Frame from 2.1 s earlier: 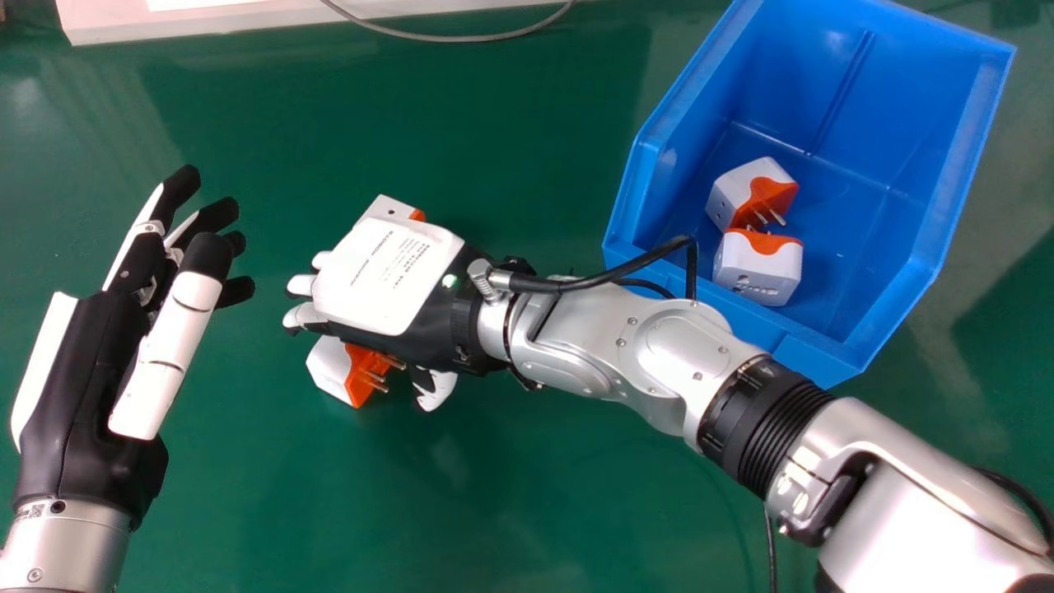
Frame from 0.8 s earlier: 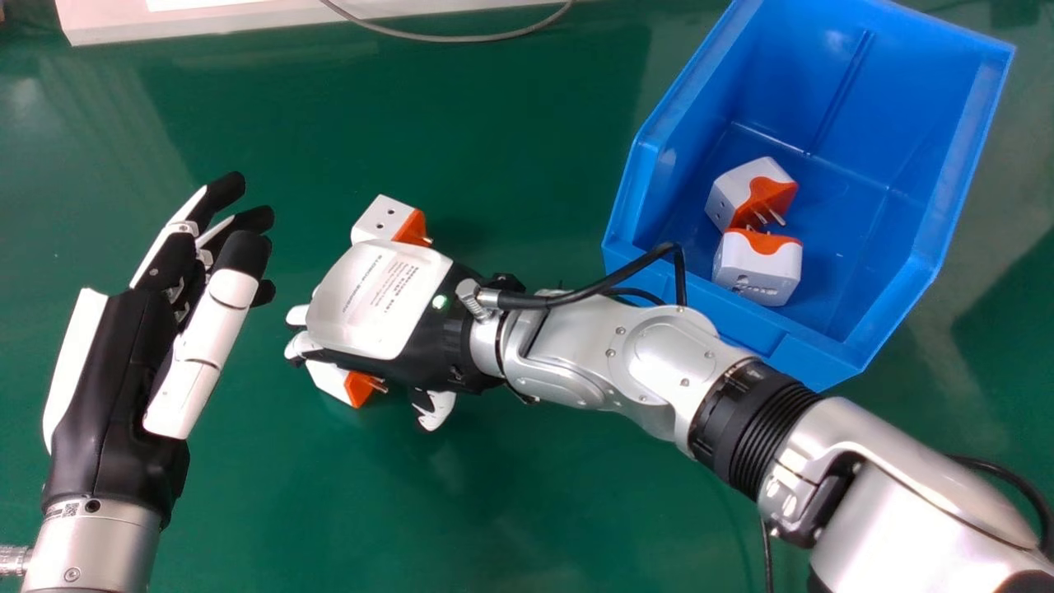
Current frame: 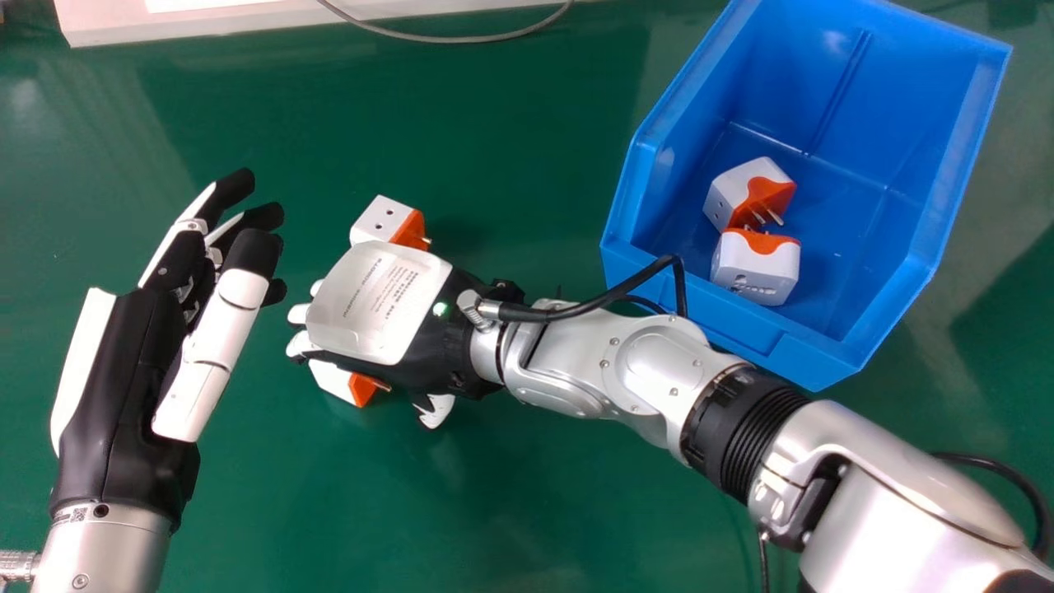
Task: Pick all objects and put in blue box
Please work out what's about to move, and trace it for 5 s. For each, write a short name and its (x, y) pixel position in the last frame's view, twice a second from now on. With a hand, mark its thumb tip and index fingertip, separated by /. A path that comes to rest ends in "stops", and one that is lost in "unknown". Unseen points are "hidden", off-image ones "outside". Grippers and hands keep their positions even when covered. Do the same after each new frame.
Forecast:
white and orange plug adapter: (349, 364) (349, 364) (359, 367) (382, 373) (397, 374) (393, 378) (371, 398) (398, 405) (423, 408) (426, 410) (404, 398)
left robot hand: (260, 236)/(247, 175) (267, 239)/(252, 178) (275, 241)/(260, 181) (285, 240)/(270, 178) (287, 239)/(271, 177) (289, 236)/(274, 172) (286, 229)/(271, 167) (271, 220)/(257, 162) (259, 213)/(246, 158) (257, 211)/(244, 158) (250, 208)/(242, 157)
right robot hand: (427, 420)/(295, 359) (423, 418)/(293, 356) (423, 417)/(315, 361) (424, 408)/(337, 366) (435, 420)/(349, 367) (428, 427)/(344, 370) (397, 460)/(321, 386) (415, 475)/(346, 388) (434, 481)/(370, 385) (436, 480)/(372, 378) (421, 456)/(366, 372)

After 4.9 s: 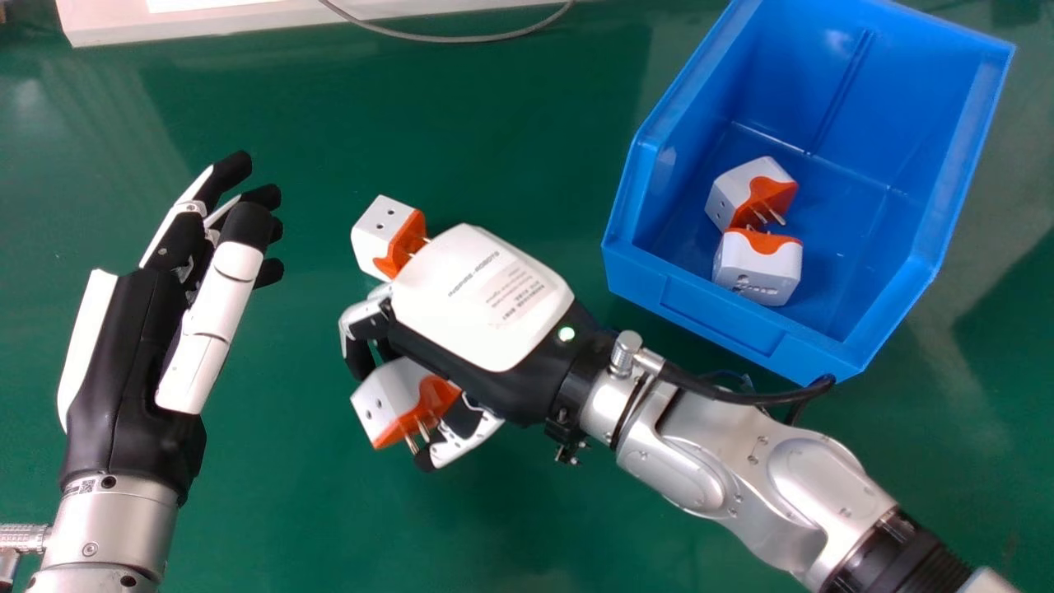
white and orange plug adapter: (403, 404) (407, 382) (409, 364) (430, 335) (455, 306) (532, 255) (645, 189) (758, 124) (791, 119) (806, 116) (811, 113)
left robot hand: (252, 209)/(244, 158) (247, 208)/(239, 157) (245, 208)/(236, 158) (239, 207)/(232, 158) (229, 204)/(221, 157) (221, 201)/(214, 155) (213, 200)/(208, 152) stops
right robot hand: (422, 461)/(366, 377) (422, 442)/(367, 357) (425, 428)/(368, 340) (442, 400)/(386, 309) (460, 377)/(408, 274) (528, 328)/(488, 218) (629, 263)/(608, 149) (730, 198)/(728, 79) (767, 182)/(770, 78) (786, 175)/(792, 77) (793, 173)/(800, 76)

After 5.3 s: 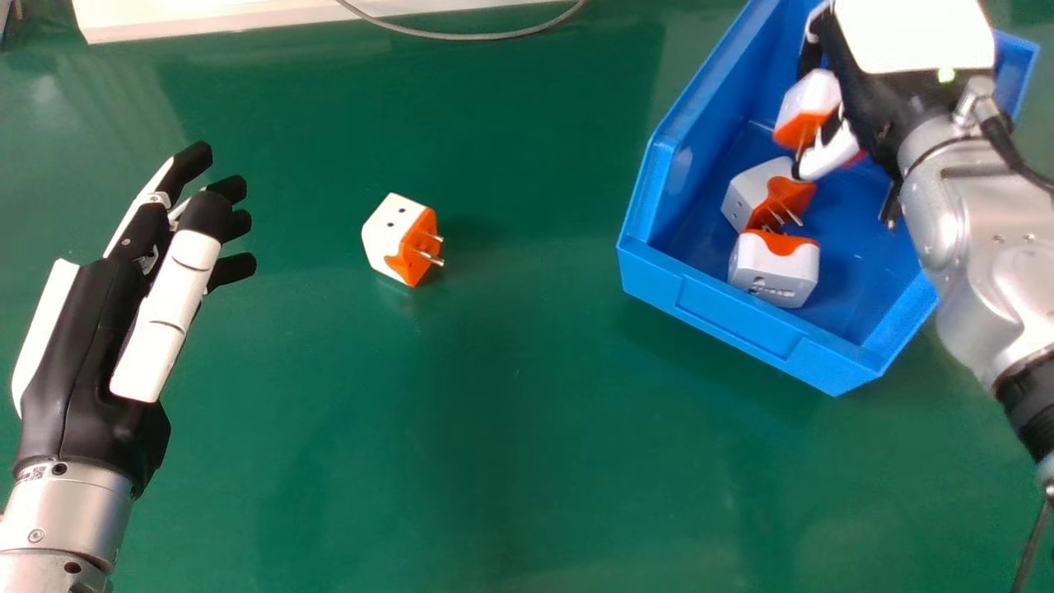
white and orange plug adapter: (814, 112) (819, 160) (812, 152) (837, 175) (840, 178) hidden (840, 178) stops
left robot hand: (214, 198)/(204, 148) (219, 198)/(209, 150) (221, 196)/(211, 148) (227, 196)/(216, 147) (247, 194)/(235, 147) (250, 191)/(237, 143) (254, 189)/(240, 143) (269, 196)/(251, 146) (272, 210)/(255, 156) (273, 218)/(257, 162) (270, 220)/(254, 164)
right robot hand: (797, 171)/(805, 76) (802, 216)/(805, 122) (797, 204)/(800, 114) (772, 199)/(795, 25) (726, 186)/(800, 2) (720, 214)/(814, 0) (713, 250)/(830, 0) (624, 370)/(716, 70) (547, 467)/(597, 151) (432, 460)/(424, 154) (408, 408)/(410, 139)

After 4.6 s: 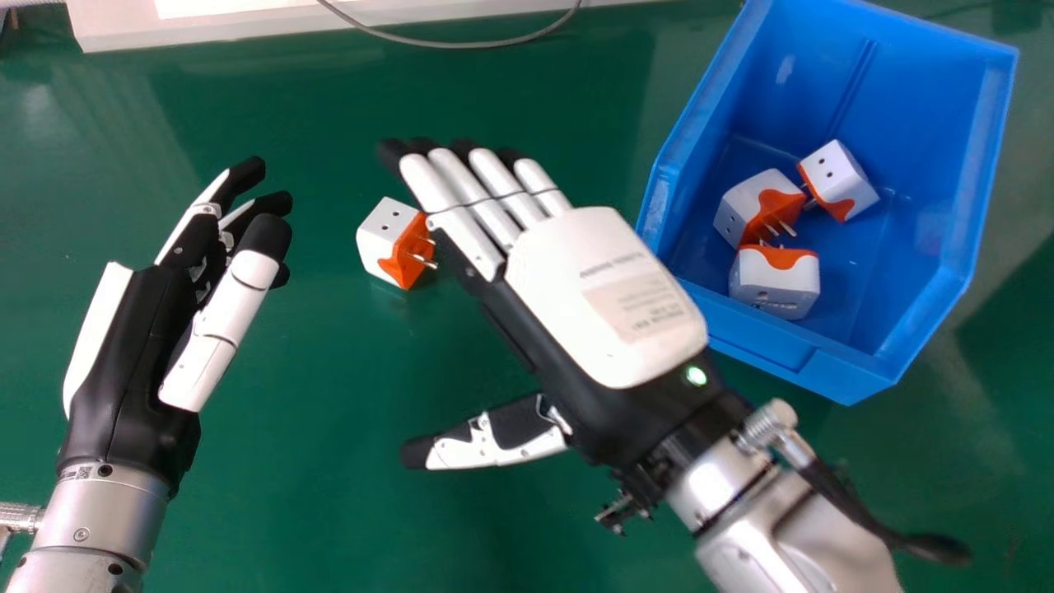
left robot hand: (273, 219)/(257, 163) (269, 220)/(253, 164) (264, 222)/(249, 166) (264, 221)/(249, 165) (271, 218)/(255, 161) (277, 215)/(261, 158) (278, 211)/(260, 155) (265, 231)/(242, 168) (267, 243)/(244, 178) (269, 252)/(246, 182) (278, 259)/(255, 188)
right robot hand: (407, 453)/(387, 150) (408, 397)/(416, 136) (409, 340)/(445, 122) (408, 310)/(464, 120) (403, 320)/(469, 136) (397, 329)/(473, 152) (377, 336)/(448, 156) (338, 331)/(348, 125) (346, 327)/(339, 128) (371, 334)/(359, 144) (377, 341)/(356, 164)

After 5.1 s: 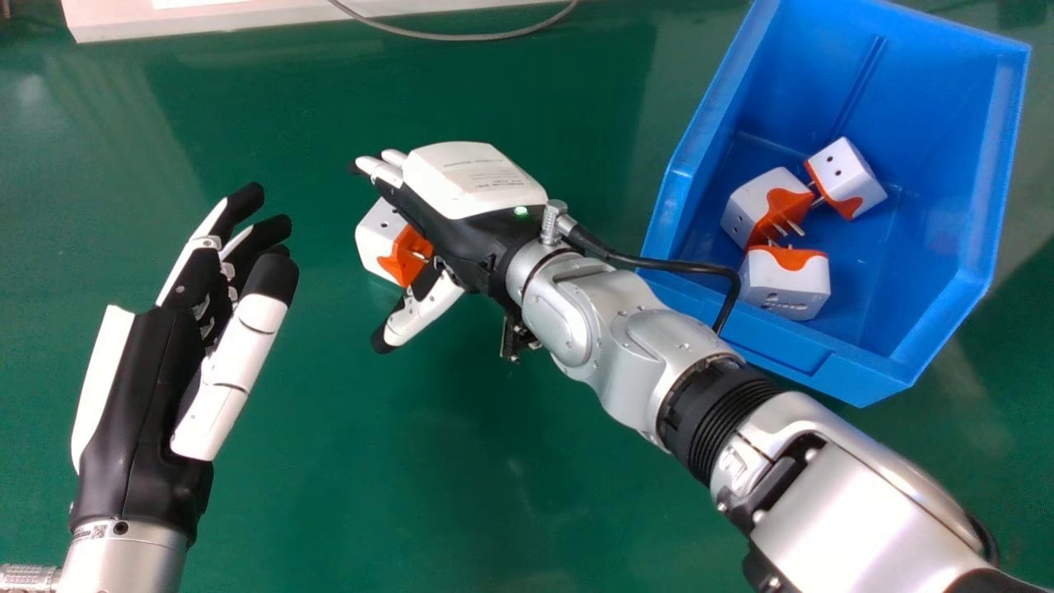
left robot hand: (280, 260)/(257, 189) (286, 264)/(261, 190) (291, 264)/(266, 186) (294, 263)/(271, 185) (292, 261)/(270, 182) (280, 262)/(263, 185) (266, 264)/(255, 190) stops
right robot hand: (377, 343)/(354, 168) (389, 350)/(355, 179) (403, 340)/(351, 179) (410, 342)/(350, 190) (415, 340)/(348, 199) (416, 339)/(349, 208) (414, 338)/(351, 216) (422, 339)/(358, 224) (444, 338)/(371, 229) (451, 332)/(373, 229) (442, 318)/(375, 229)

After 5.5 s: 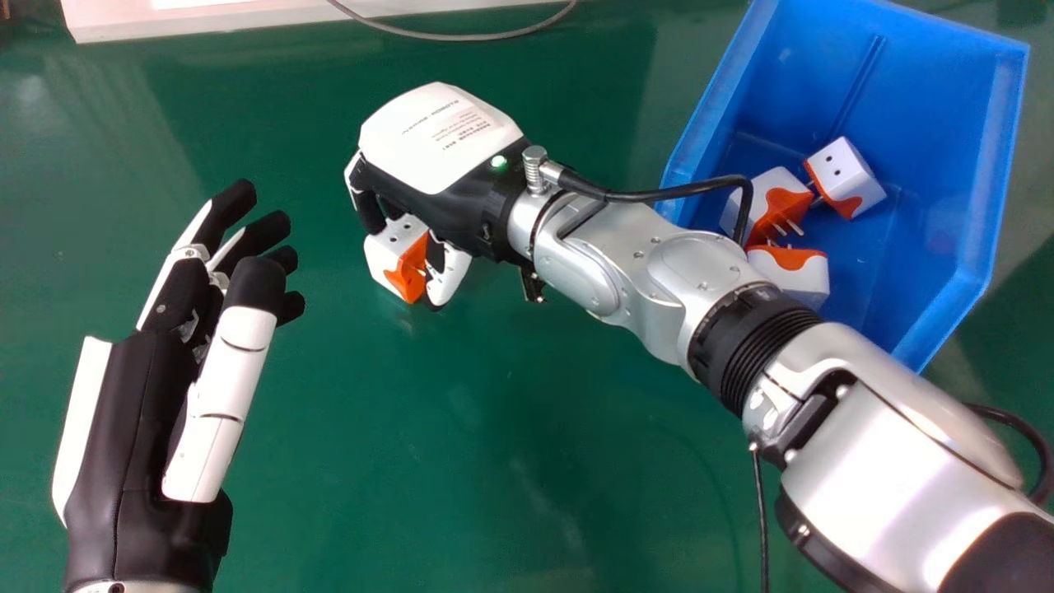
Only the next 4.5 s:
white and orange plug adapter: (403, 255) (403, 255) (403, 255) (403, 255) (403, 255) (403, 255) (403, 255) (403, 255) (403, 257) (438, 282)
left robot hand: (260, 264)/(249, 186) (260, 261)/(247, 182) (261, 255)/(248, 177) (265, 242)/(254, 171) (295, 255)/(260, 183) (287, 280)/(270, 204) (275, 300)/(263, 217) (275, 303)/(265, 219) (262, 313)/(257, 222) (255, 321)/(250, 222)
right robot hand: (433, 305)/(377, 229) (436, 305)/(395, 240) (435, 299)/(401, 240) (446, 275)/(412, 212) (453, 267)/(361, 133) (468, 300)/(349, 119) (456, 320)/(331, 152) (443, 315)/(343, 191) (440, 316)/(367, 232) (440, 318)/(397, 265)

